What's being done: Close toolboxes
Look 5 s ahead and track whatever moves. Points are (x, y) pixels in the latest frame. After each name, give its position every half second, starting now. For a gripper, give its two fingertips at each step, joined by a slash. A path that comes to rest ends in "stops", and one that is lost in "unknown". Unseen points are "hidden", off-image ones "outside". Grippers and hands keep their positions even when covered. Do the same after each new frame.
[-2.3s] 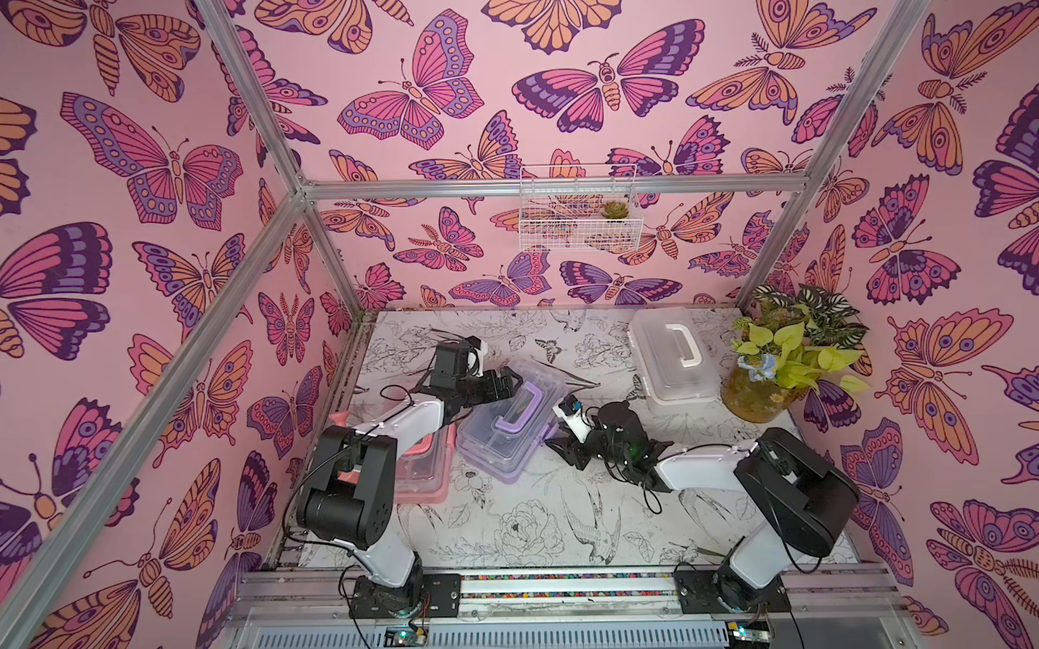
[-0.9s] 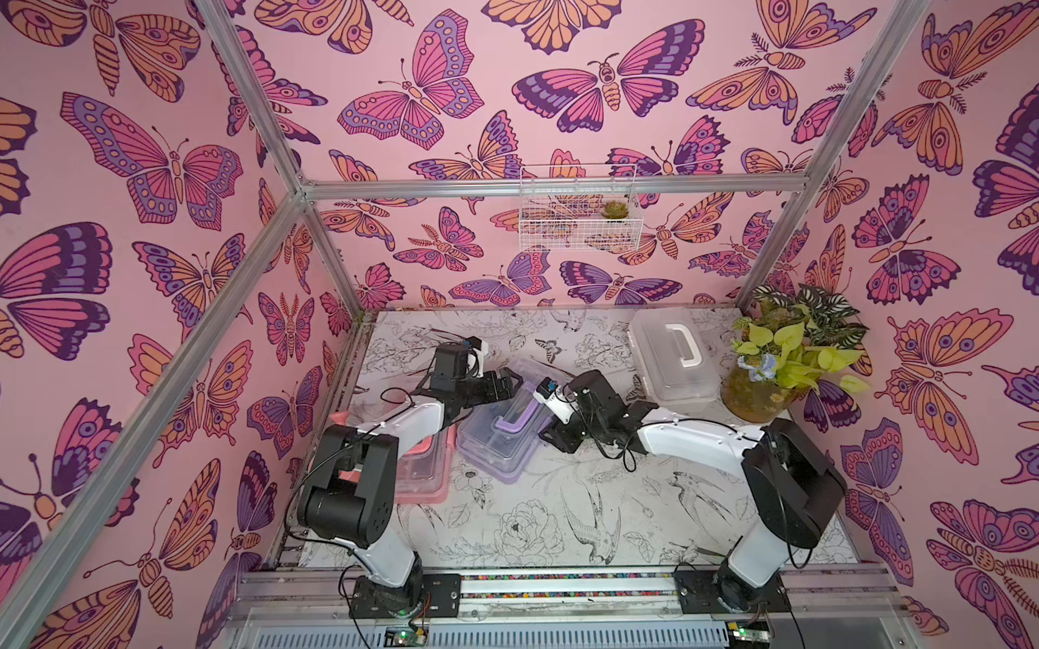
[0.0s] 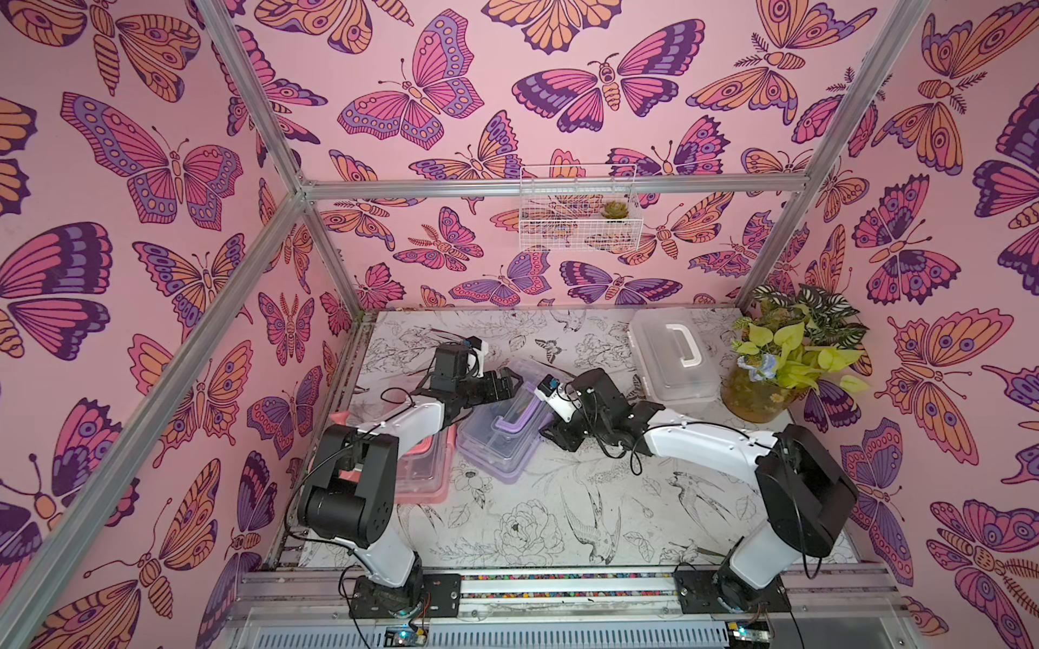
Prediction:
robot's left gripper: (495, 388)/(523, 381) (494, 387)/(522, 380) (492, 385)/(520, 378) (491, 385)/(520, 377) (491, 393)/(521, 382) (484, 413)/(514, 398) (478, 429)/(509, 413) (478, 434)/(508, 418) (482, 426)/(512, 412) stops
robot's right gripper: (541, 431)/(552, 417) (537, 429)/(549, 414) (534, 431)/(546, 417) (530, 437)/(551, 414) (548, 412)/(576, 400) (563, 416)/(583, 420) (550, 430)/(564, 435) (549, 429)/(559, 434) (549, 429)/(558, 435) (548, 430)/(556, 435) (555, 437)/(566, 441)

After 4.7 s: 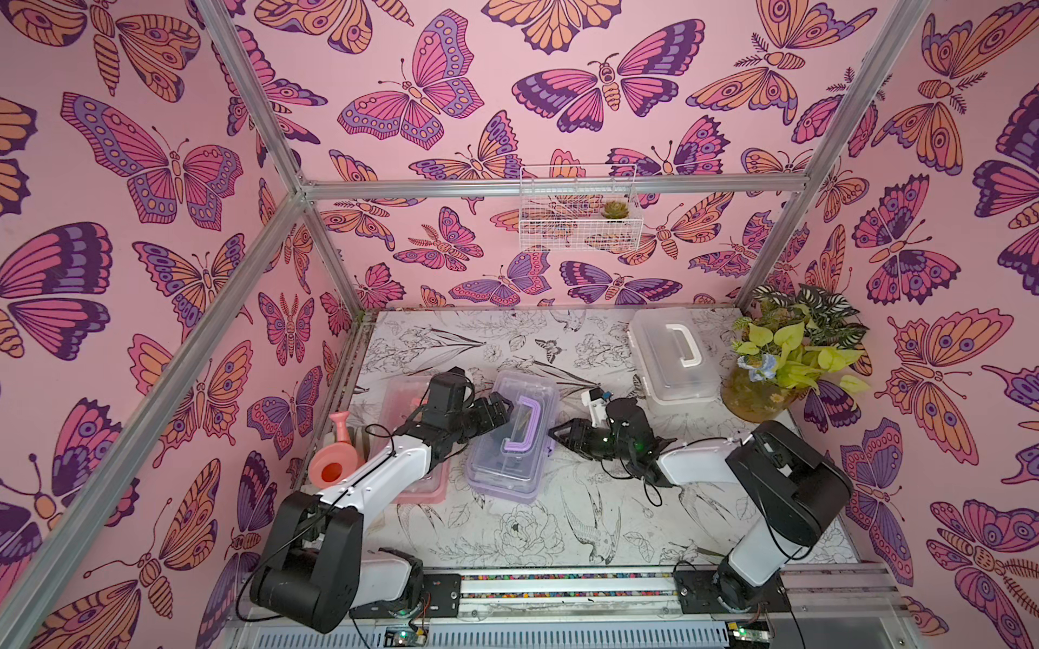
purple toolbox with clear lid: (513, 436) (519, 439) (526, 434) (533, 423) (534, 422) (528, 427) (524, 432) stops
robot's left gripper: (484, 422)/(513, 407) (488, 426)/(518, 411) (491, 417)/(521, 403) (508, 396)/(536, 383) (514, 388)/(541, 377) (508, 384)/(534, 375) (502, 383)/(528, 372) (508, 381)/(533, 369) (520, 373)/(545, 361) (515, 376)/(540, 365) (507, 383)/(534, 373)
robot's right gripper: (549, 433)/(559, 439) (561, 438)/(573, 441) (579, 441)/(592, 437) (570, 459)/(584, 442) (565, 447)/(580, 425) (566, 438)/(575, 422) (553, 449)/(564, 426) (550, 452)/(559, 429) stops

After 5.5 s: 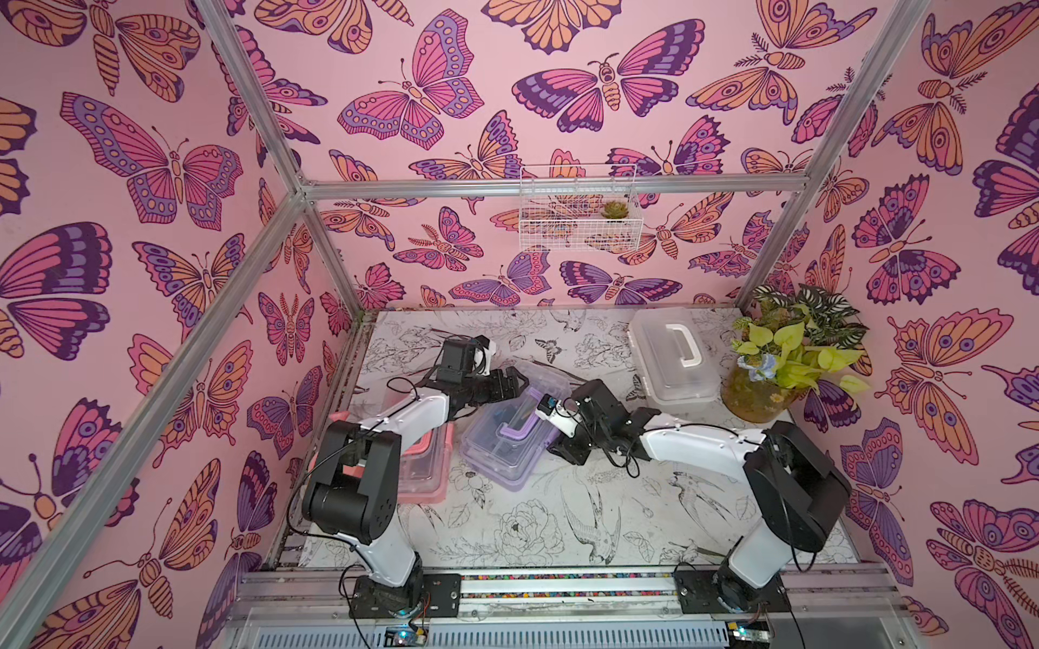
robot's right gripper: (549, 449)/(558, 432) (547, 447)/(557, 432) (544, 446)/(555, 432) (542, 448)/(556, 429) (541, 447)/(559, 424) (545, 426)/(566, 405) (568, 441)/(586, 432) (555, 437)/(572, 433) (550, 436)/(567, 433) (541, 434)/(555, 434) (537, 435)/(548, 437)

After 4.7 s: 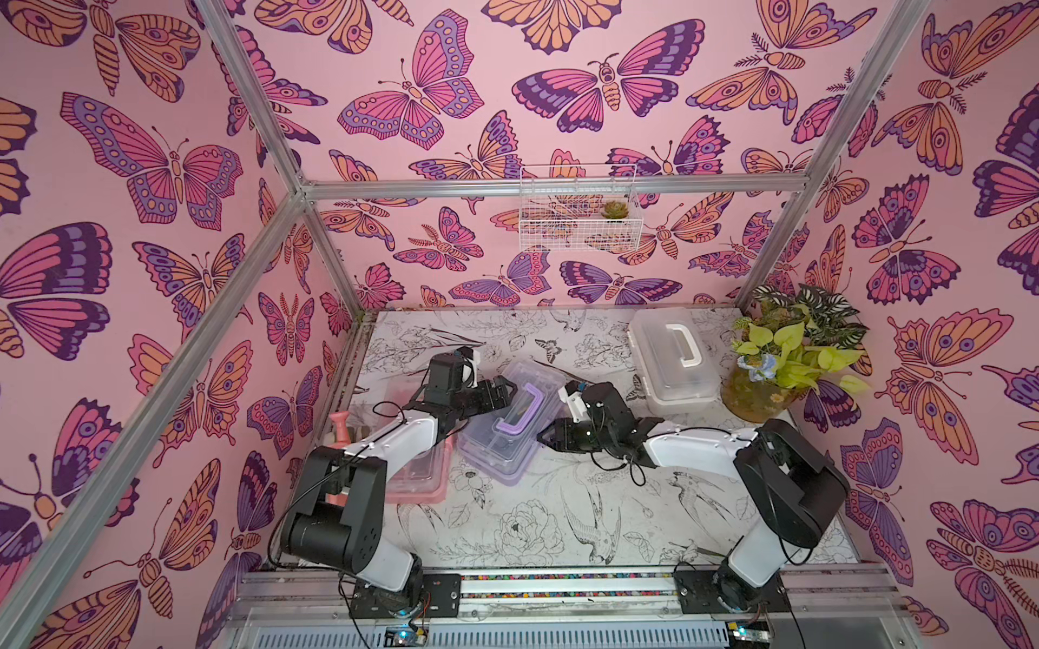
purple toolbox with clear lid: (511, 422) (511, 419) (510, 416) (508, 413) (507, 410) (507, 409) (506, 404) (506, 400) (520, 410) (554, 430) (558, 433)
robot's left gripper: (489, 399)/(517, 389) (489, 396)/(515, 386) (490, 393)/(515, 383) (493, 387)/(516, 378) (491, 386)/(514, 375) (487, 386)/(510, 374) (484, 385)/(509, 372) (486, 380)/(508, 367) (493, 386)/(517, 373) (531, 408)/(558, 398) (470, 395)/(508, 396)
robot's right gripper: (538, 437)/(550, 438) (539, 433)/(550, 435) (543, 418)/(553, 420) (541, 411)/(549, 414) (541, 407)/(549, 412) (537, 409)/(549, 416) (534, 406)/(543, 412) (535, 397)/(541, 403) (547, 395)/(559, 400) (620, 380)/(655, 381) (676, 404)/(718, 409)

